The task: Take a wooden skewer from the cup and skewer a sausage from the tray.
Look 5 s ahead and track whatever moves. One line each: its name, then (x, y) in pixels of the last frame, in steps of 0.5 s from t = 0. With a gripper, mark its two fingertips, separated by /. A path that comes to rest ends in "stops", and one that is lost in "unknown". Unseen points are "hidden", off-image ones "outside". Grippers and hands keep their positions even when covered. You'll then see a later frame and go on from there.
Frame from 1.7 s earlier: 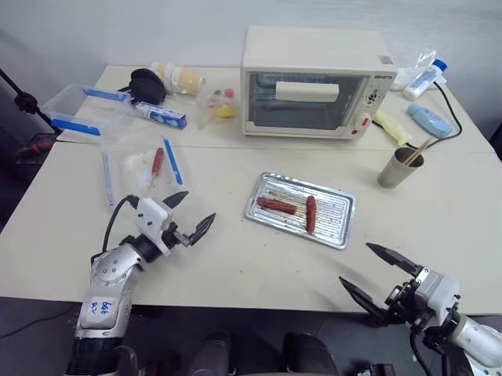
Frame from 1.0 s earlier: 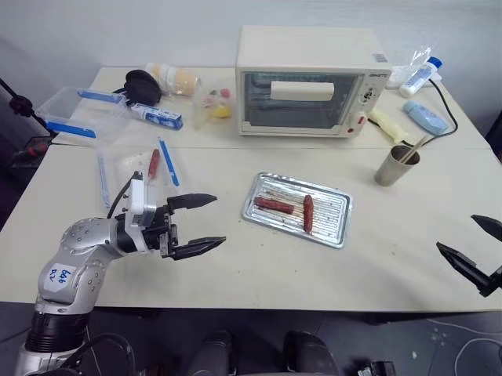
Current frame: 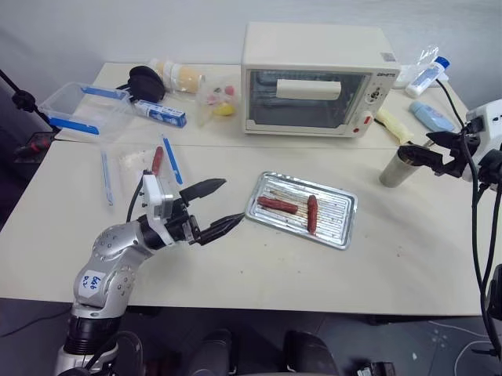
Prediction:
wooden skewer: (408, 160) (408, 160) (408, 160) (408, 160) (404, 157) (400, 155) (398, 148) (415, 104) (336, 108) (309, 121) (302, 129)
left gripper: (227, 181)/(245, 214) (227, 180)/(246, 213) (228, 180)/(248, 212) (228, 179)/(249, 211) (228, 180)/(248, 212) (228, 180)/(248, 212) (228, 178)/(249, 210) (232, 175)/(252, 208) (253, 142)/(280, 173) (275, 132)/(293, 151) (296, 129)/(300, 133)
right gripper: (398, 150)/(426, 135) (394, 150)/(419, 137) (389, 151)/(412, 139) (383, 154)/(404, 141) (380, 148)/(406, 136) (381, 144)/(401, 136) (390, 132)/(395, 129) (414, 82)/(419, 79) (344, 84)/(348, 81) (317, 99)/(321, 96) (308, 112)/(312, 109)

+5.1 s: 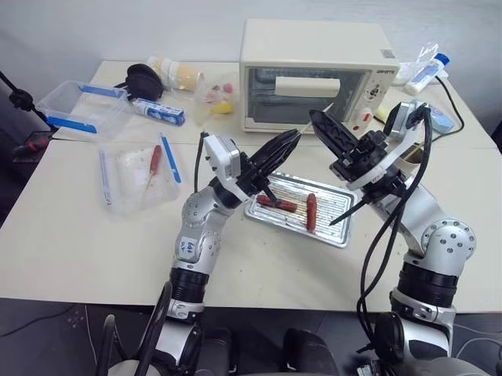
wooden skewer: (303, 129) (241, 168) (180, 207) (181, 205) (184, 198) (187, 195) (190, 194) (192, 193) (193, 195) (202, 205) (207, 209)
red sausage: (311, 214) (311, 214) (311, 214) (312, 214) (316, 211) (322, 210) (323, 210) (323, 209) (323, 213) stops
left gripper: (297, 129)/(301, 133) (240, 165)/(244, 169) (184, 201)/(187, 204) (186, 199)/(189, 202) (189, 192)/(192, 196) (191, 190)/(194, 193) (193, 189)/(196, 192) (196, 189)/(198, 192) (197, 189)/(200, 193) (206, 199)/(208, 203) (211, 203)/(213, 207)
right gripper: (309, 112)/(312, 110) (351, 184)/(362, 170) (392, 256)/(412, 230) (316, 221)/(337, 200) (291, 212)/(310, 196) (292, 215)/(312, 197) (298, 214)/(314, 198) (305, 211)/(314, 200) stops

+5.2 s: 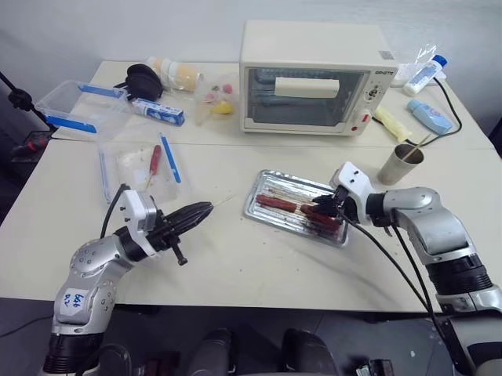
wooden skewer: (208, 208) (209, 206) (216, 209) (235, 228) (241, 227) (244, 228) (246, 231) (252, 232) (251, 228) (248, 229) (245, 230)
red sausage: (320, 216) (318, 219) (314, 219) (299, 220) (293, 221) (291, 222) (290, 223) (289, 226) (284, 225) (278, 227) (272, 229)
left gripper: (211, 202)/(213, 207) (213, 201)/(215, 204) (218, 204)/(221, 208) (236, 225)/(238, 229) (242, 223)/(243, 228) (244, 225)/(245, 229) (245, 227)/(245, 232) (249, 228)/(249, 233) (247, 225)/(248, 230) (245, 225)/(246, 230) (242, 226)/(244, 230)
right gripper: (309, 208)/(312, 200) (305, 217)/(310, 208) (300, 218)/(305, 210) (285, 223)/(289, 215) (279, 224)/(283, 215) (277, 226)/(281, 216) (276, 227)/(280, 218) (275, 230)/(278, 222) (285, 232)/(286, 215) (297, 237)/(296, 209) (309, 241)/(306, 204)

